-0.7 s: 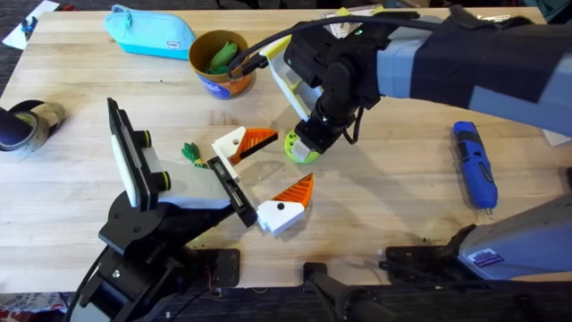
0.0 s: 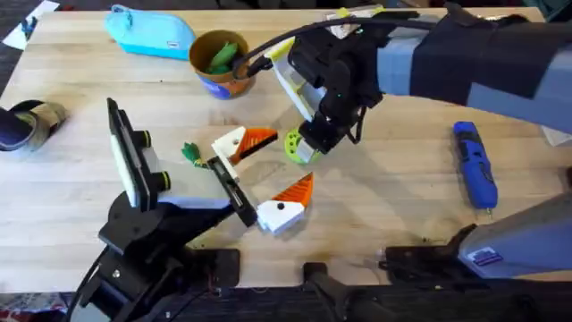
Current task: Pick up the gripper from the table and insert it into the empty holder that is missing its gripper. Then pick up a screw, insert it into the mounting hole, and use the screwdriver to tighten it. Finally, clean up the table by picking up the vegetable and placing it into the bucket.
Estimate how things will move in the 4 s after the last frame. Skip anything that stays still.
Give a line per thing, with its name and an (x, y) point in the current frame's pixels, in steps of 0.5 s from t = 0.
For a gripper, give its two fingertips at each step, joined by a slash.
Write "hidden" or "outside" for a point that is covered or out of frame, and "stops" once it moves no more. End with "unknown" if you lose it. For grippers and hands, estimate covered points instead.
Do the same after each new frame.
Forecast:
left gripper: (278, 134)/(313, 173) (278, 134)/(313, 173) (278, 134)/(313, 173) (278, 134)/(313, 173) (279, 135)/(314, 175) (286, 140)/(317, 185) (290, 143)/(319, 191) stops
right gripper: (301, 151)/(309, 155) (302, 150)/(310, 154) (302, 148)/(310, 153) (286, 117)/(297, 122) (268, 97)/(281, 103) (245, 126)/(258, 133) (231, 146)/(244, 153) (229, 151)/(243, 157) (228, 152)/(240, 158)

